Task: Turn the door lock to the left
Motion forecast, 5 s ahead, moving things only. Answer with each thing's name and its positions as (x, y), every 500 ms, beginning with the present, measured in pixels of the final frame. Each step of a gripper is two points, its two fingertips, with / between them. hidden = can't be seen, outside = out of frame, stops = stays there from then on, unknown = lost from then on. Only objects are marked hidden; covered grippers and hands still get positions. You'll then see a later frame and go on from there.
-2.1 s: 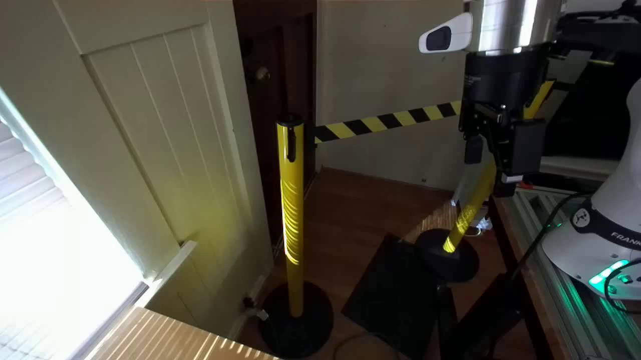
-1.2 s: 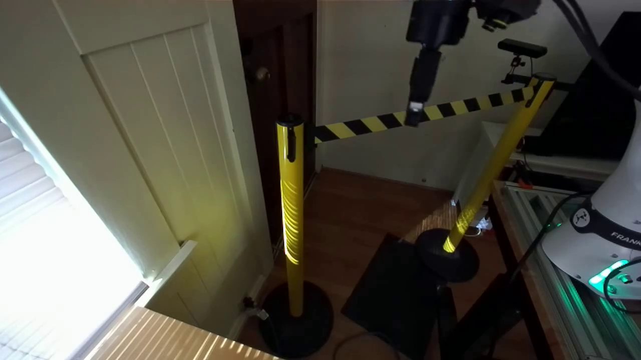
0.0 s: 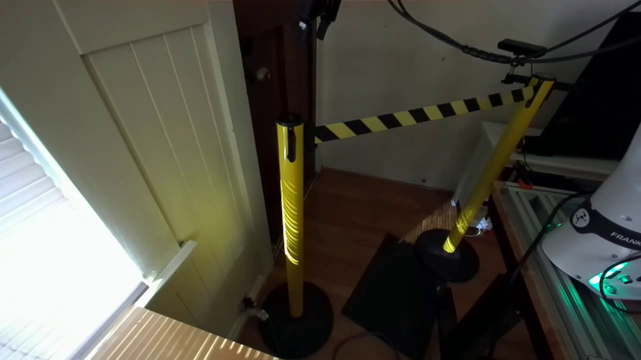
gripper: (320, 37)/(303, 39) (319, 36)/(303, 38) (312, 32)/(295, 34) (308, 32)/(292, 33) (308, 34)/(292, 36) (300, 39)/(284, 39) (295, 39)/(278, 36) (283, 40)/(270, 36) (275, 33)/(259, 28) (277, 36)/(259, 30) (273, 46)/(255, 40)

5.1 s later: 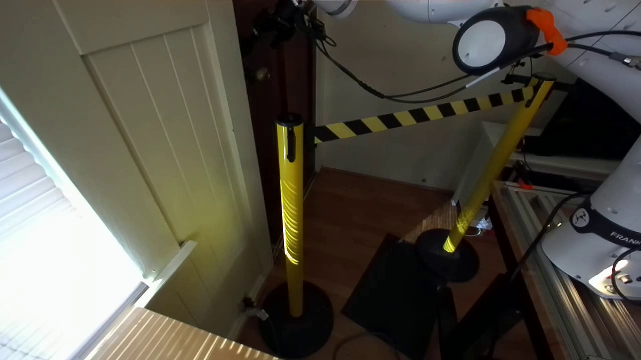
gripper: (272, 45)/(253, 39) (263, 41)/(249, 36) (256, 41)/(253, 40) (254, 40)/(254, 40) (254, 39)/(253, 39) (253, 39)/(252, 39) (251, 39)/(251, 39) (249, 39)/(249, 39) stops

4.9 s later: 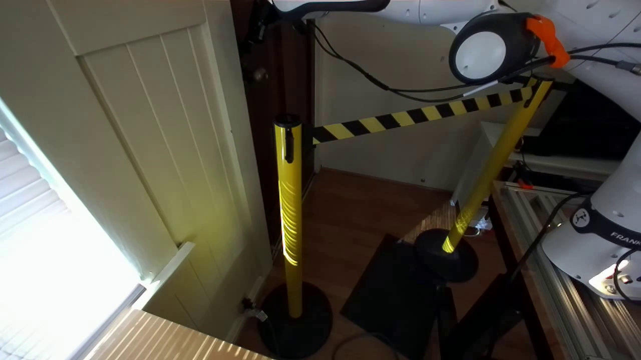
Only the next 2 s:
gripper: (247, 42)/(247, 43) (243, 41)/(243, 49) (247, 40)/(244, 57) (271, 24)/(259, 44) (314, 0)/(295, 15)

